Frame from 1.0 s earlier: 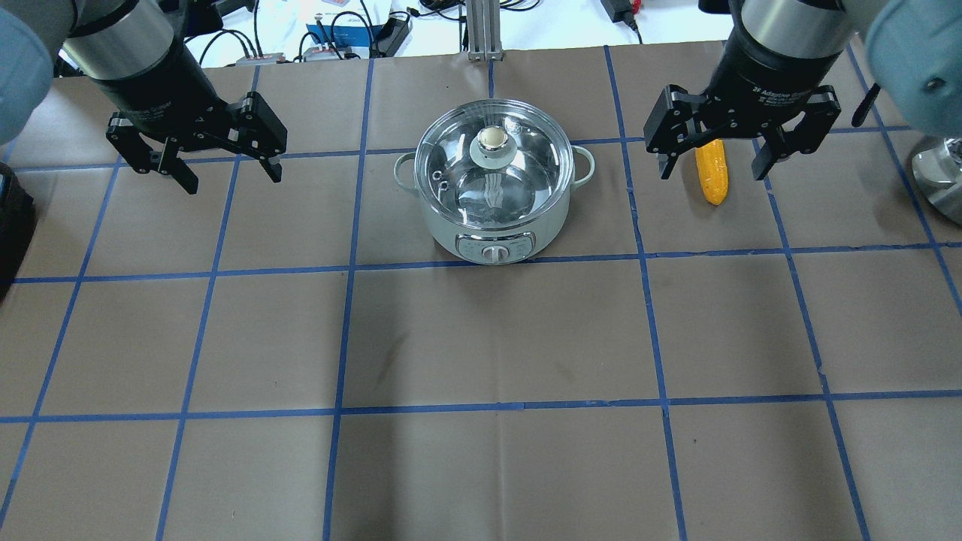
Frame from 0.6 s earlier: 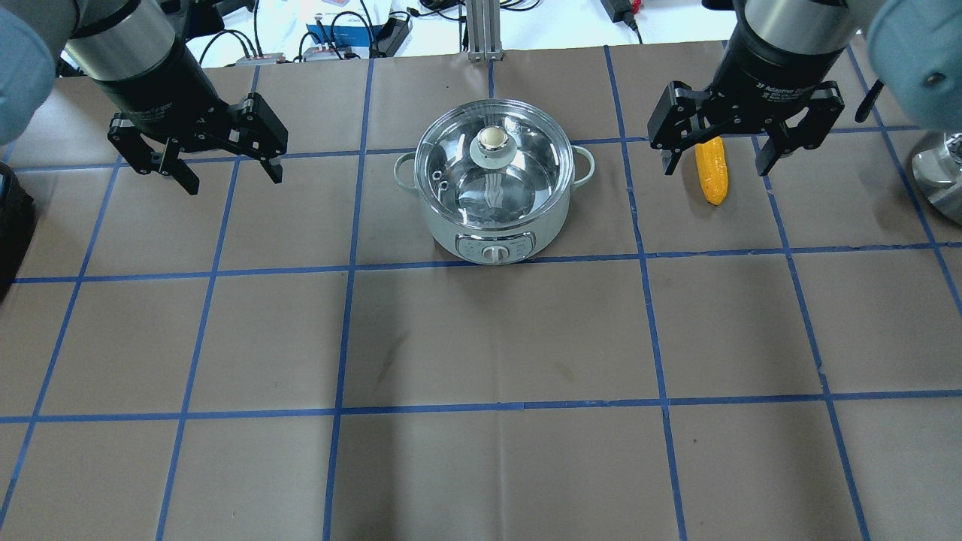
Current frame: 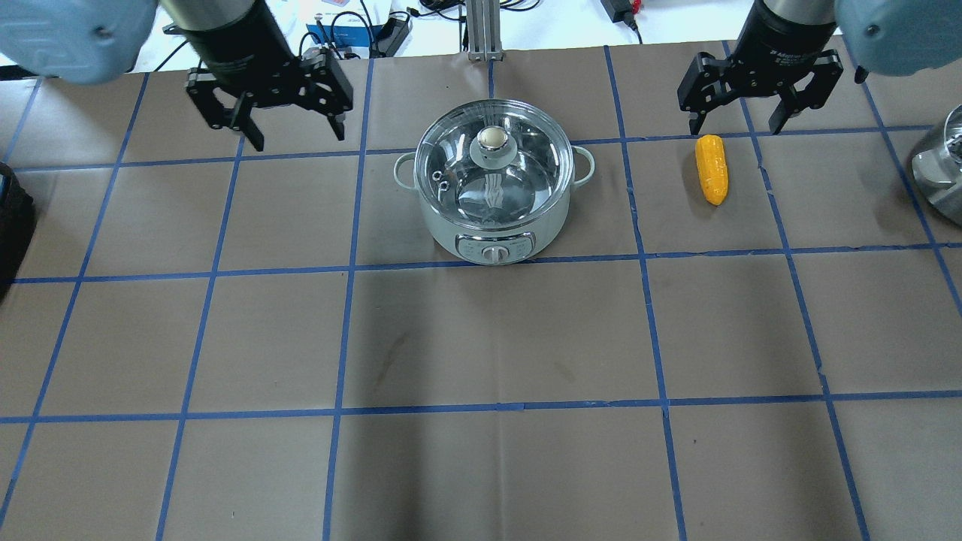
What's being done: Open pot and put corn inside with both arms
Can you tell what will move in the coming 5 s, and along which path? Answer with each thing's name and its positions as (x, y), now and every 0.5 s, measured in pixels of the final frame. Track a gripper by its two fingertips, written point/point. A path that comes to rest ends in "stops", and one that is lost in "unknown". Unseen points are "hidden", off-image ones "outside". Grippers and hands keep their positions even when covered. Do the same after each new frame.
glass pot lid: (493, 161) (493, 161) (493, 161) (493, 161) (493, 161) (487, 153) (434, 150) (328, 158) (296, 189) (295, 205) (295, 210)
yellow corn cob: (711, 168) (711, 168) (711, 168) (721, 168) (748, 141) (735, 128) (661, 137) (539, 158) (495, 183) stops
robot's left gripper: (265, 145)/(339, 135) (420, 114)/(483, 102) (451, 129)/(510, 118) (459, 140)/(517, 128) (462, 144)/(517, 133) (475, 140)/(506, 133) (407, 105)/(441, 99) (285, 126)/(316, 122) (277, 174)/(304, 172) (275, 191)/(300, 189) (268, 189)/(302, 186)
robot's right gripper: (695, 131)/(768, 131) (699, 148)/(753, 144) (696, 171)/(742, 167) (704, 169)/(730, 167) (729, 136)/(752, 134) (727, 120)/(753, 118) (647, 121)/(673, 121) (514, 144)/(537, 144) (478, 181)/(499, 180) (473, 165)/(524, 161) (515, 122)/(580, 119)

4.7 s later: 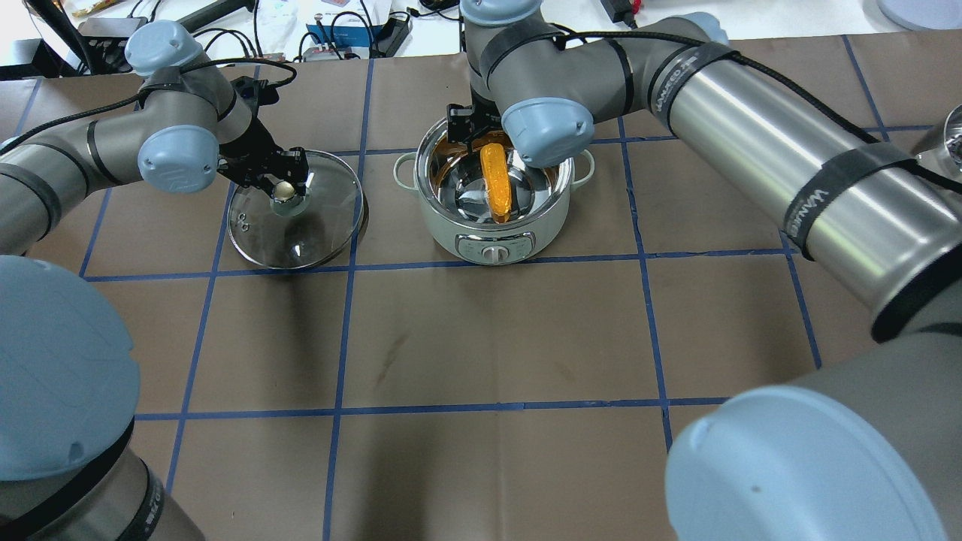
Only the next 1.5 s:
robot's left gripper: (275, 194)/(301, 191) (262, 182)/(307, 176) (272, 170)/(334, 163) (257, 168)/(328, 163)
robot's right gripper: (475, 148)/(531, 143) (559, 118)/(630, 115) (656, 164)/(736, 161) (661, 167)/(746, 164)

